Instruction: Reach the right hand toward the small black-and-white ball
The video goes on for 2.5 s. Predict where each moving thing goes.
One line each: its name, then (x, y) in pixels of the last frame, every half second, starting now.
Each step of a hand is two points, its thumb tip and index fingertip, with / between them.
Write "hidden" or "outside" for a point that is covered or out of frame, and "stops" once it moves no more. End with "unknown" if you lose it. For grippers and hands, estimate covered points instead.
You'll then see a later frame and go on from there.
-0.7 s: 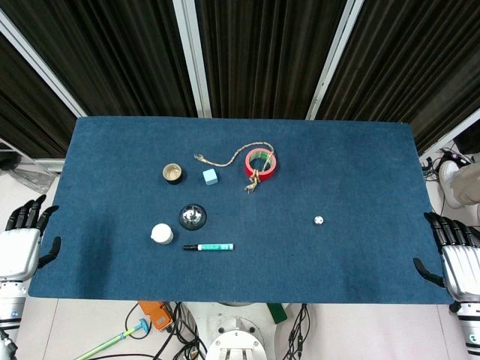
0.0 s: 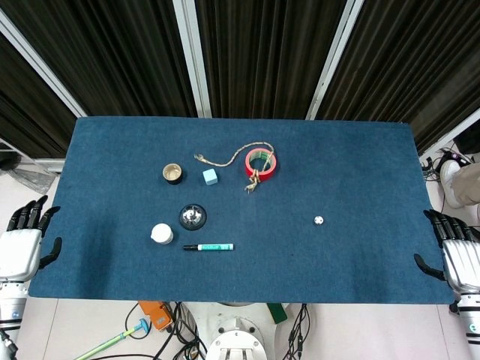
right robot hand: (416, 255)/(425, 211) (371, 241)/(368, 206) (341, 232)/(335, 206) (326, 230)/(322, 210) (319, 228)/(315, 214) (317, 225)/(315, 216)

